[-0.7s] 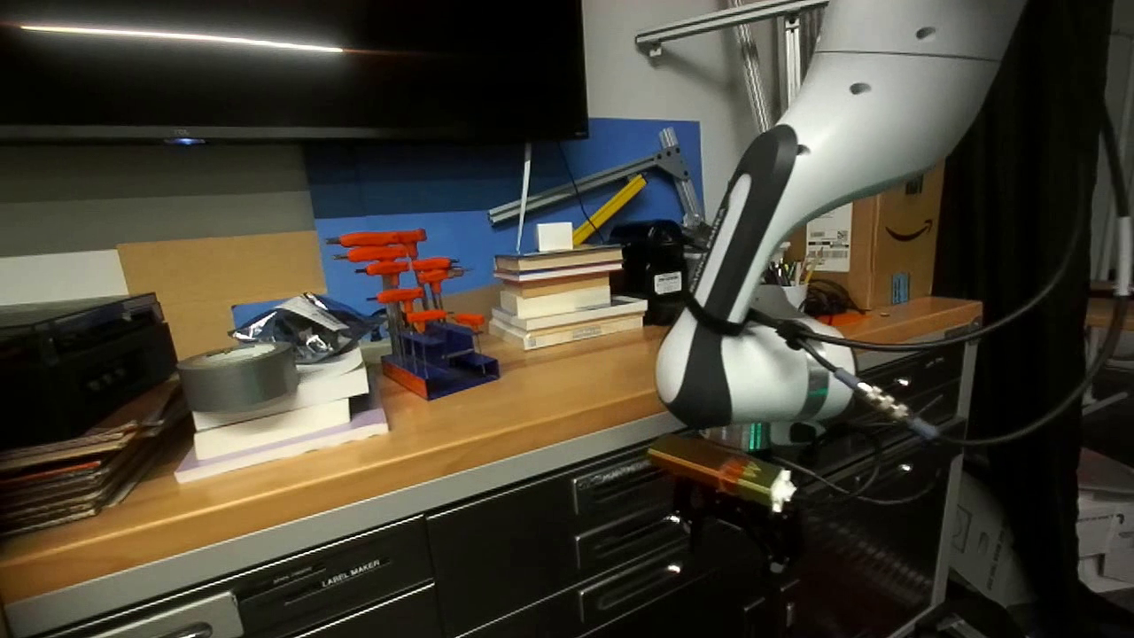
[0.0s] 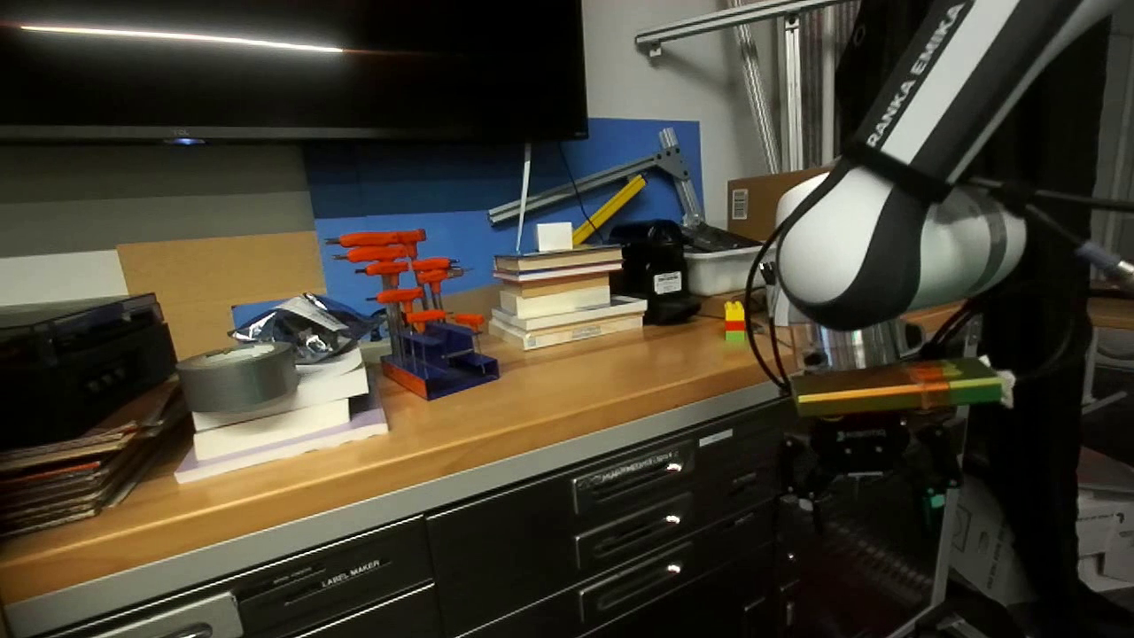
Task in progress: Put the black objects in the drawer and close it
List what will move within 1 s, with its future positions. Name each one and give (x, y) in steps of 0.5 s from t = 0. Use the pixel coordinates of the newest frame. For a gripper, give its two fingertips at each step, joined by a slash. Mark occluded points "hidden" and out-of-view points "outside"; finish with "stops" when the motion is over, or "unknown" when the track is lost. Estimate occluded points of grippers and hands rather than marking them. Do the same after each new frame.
gripper: (922, 530)/(824, 532) (969, 410)/(877, 434) (1073, 271)/(1001, 289)

